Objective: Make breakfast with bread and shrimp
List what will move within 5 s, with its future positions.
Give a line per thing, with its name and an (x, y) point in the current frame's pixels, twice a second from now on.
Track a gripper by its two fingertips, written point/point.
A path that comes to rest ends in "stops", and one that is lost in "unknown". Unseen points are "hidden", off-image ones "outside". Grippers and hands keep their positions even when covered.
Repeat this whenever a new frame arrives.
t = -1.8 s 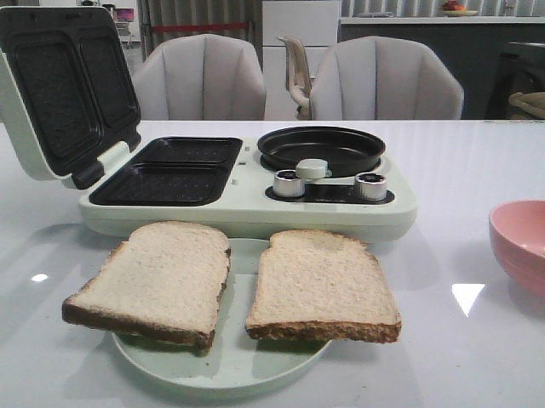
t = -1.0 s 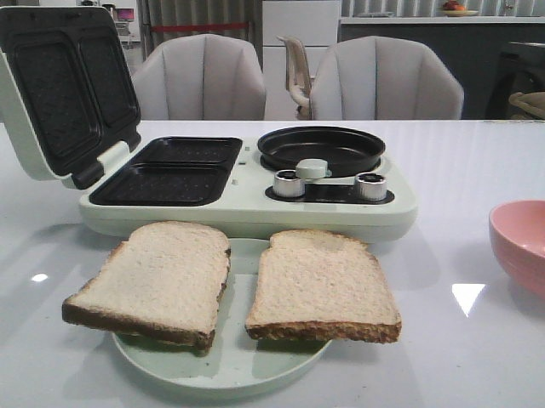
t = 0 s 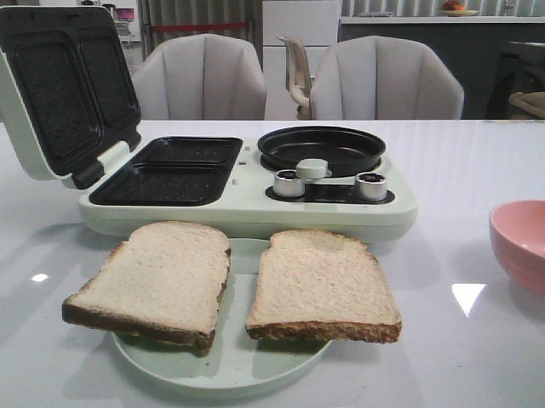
bread slice: (153, 283) (153, 283) (153, 283) (153, 283) (153, 283) (153, 283) (154, 279) (156, 271) (149, 138) (171, 114) (202, 132)
robot's left gripper: outside outside outside outside outside (91, 245)/(69, 333) (104, 251)/(93, 302) (81, 270)/(76, 293) (31, 100)/(32, 125) (86, 48)/(87, 68) (170, 97)/(170, 111)

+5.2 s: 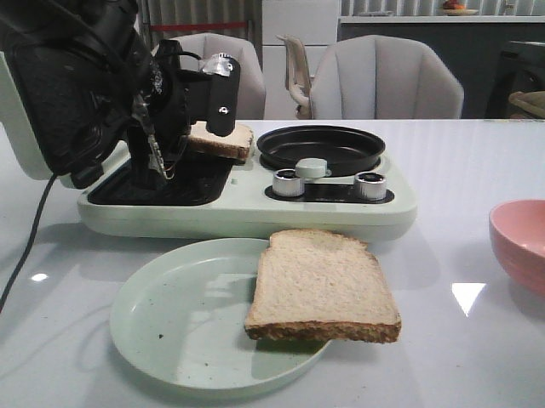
bread slice: (215, 140) (194, 139) (186, 140) stops
bread slice: (322, 287) (322, 287) (322, 287) (322, 287) (322, 287) (322, 287) (322, 287) (321, 285) (319, 274) (296, 199) (188, 83)
robot's left gripper: (177, 109)/(176, 122) (153, 102)/(153, 122) (141, 56)/(144, 99) (40, 33)/(85, 70) outside outside stops
robot's right gripper: outside outside outside outside outside outside (509, 170)/outside (364, 262)/(412, 294) (338, 288)/(368, 310) (319, 163)/(339, 184) (200, 47)/(218, 70)

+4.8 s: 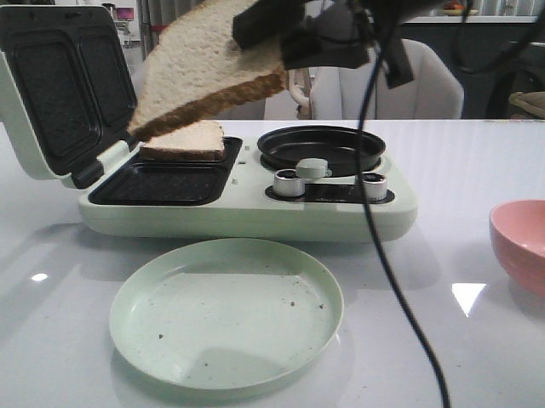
bread slice: (207, 66) (160, 106) (159, 143) (166, 165) (170, 170) (170, 170) (170, 170) (170, 170) (170, 170) hidden hidden
mint green sandwich maker lid: (66, 92) (66, 92) (66, 92) (66, 92) (66, 92) (66, 92) (67, 91) (68, 90) (69, 89) (98, 106) (143, 135)
robot's left gripper: outside outside outside outside outside outside outside outside outside (31, 37)/(39, 31) (95, 33)/(103, 27)
robot's right gripper: (236, 33)/(255, 59) (177, 89)/(193, 106) (162, 123)/(198, 156) (170, 111)/(210, 142) (358, 14)/(416, 20) outside outside stops

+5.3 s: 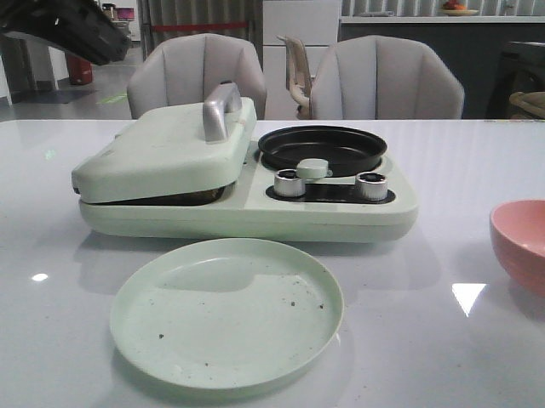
pink bowl: (526, 246) (526, 246) (526, 246) (526, 246) (526, 246) (524, 243) (519, 223) (488, 136) (415, 25) (369, 24) (353, 67)
shrimp: hidden hidden hidden hidden hidden hidden (541, 231) (495, 148) (402, 45) (345, 55) (289, 131)
shrimp: hidden hidden hidden hidden hidden hidden hidden hidden (418, 40) (375, 45) (359, 105)
robot's left gripper: (111, 26)/(120, 21) (30, 58)/(39, 56) outside stops
robot's right gripper: outside outside outside outside outside outside outside outside outside outside (360, 4)/outside

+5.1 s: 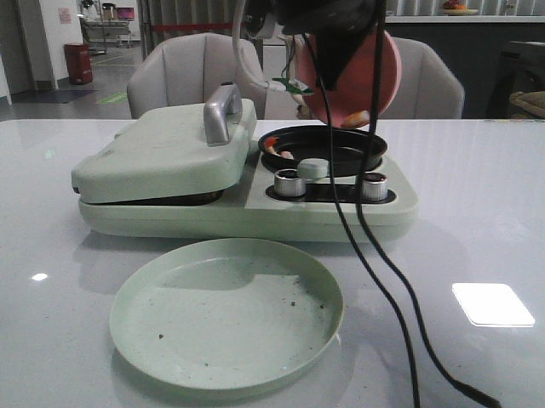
pink bowl: (349, 76) (352, 61) (356, 45) (363, 30) (382, 19) (514, 91) (514, 164) (514, 220) (514, 249) stops
shrimp: (355, 119) (349, 130) (344, 141) (337, 152) (325, 161) stops
robot's right gripper: (362, 16)/outside outside outside outside outside outside outside outside outside outside outside

